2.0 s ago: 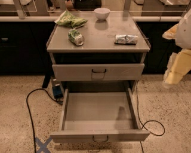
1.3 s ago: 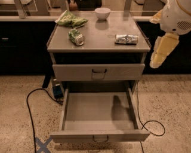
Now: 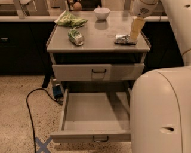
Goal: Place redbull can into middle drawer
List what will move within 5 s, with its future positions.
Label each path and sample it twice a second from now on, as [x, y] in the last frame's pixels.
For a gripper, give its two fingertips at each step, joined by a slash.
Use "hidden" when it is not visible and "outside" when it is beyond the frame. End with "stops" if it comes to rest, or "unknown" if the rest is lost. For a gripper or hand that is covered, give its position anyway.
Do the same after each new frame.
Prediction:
gripper with yellow fingers: [132, 41]/[130, 13] [130, 41]/[129, 15] [126, 43]/[127, 19] [123, 45]/[125, 23] [123, 48]/[125, 26] [122, 49]/[124, 27] [121, 51]/[124, 29] [121, 52]/[123, 30] [120, 53]/[123, 30] [120, 52]/[123, 34] [120, 51]/[123, 38]

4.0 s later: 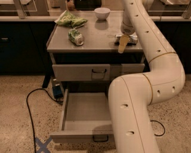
silver Red Bull can: [126, 39] [125, 41] [125, 42] [126, 39] [127, 36] [143, 22] [155, 16] [158, 19] [150, 35] [135, 57] [129, 67]
gripper with yellow fingers: [120, 53]/[123, 30] [120, 52]/[123, 34] [120, 51]/[123, 38] [122, 46]/[124, 35] [123, 42]/[126, 32] [137, 29]/[140, 15] [147, 25]/[152, 9] [149, 28]/[154, 12] [142, 43]/[148, 26] [128, 65]/[133, 49] [122, 75]/[126, 59]

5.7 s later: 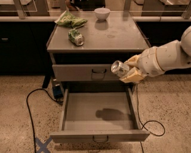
silver Red Bull can: [127, 72] [116, 85] [109, 96] [103, 105] [97, 114] [94, 111] [93, 110] [94, 111] [96, 112] [97, 113] [97, 114]
gripper with yellow fingers: [120, 80]/[124, 64] [112, 92]/[114, 78] [105, 102]/[107, 89] [99, 111]/[101, 99] [93, 120]/[94, 109] [91, 116]/[93, 105] [90, 115]/[92, 105] [91, 116]/[93, 106] [92, 117]/[95, 107] [93, 117]/[96, 108] [93, 117]/[97, 108]

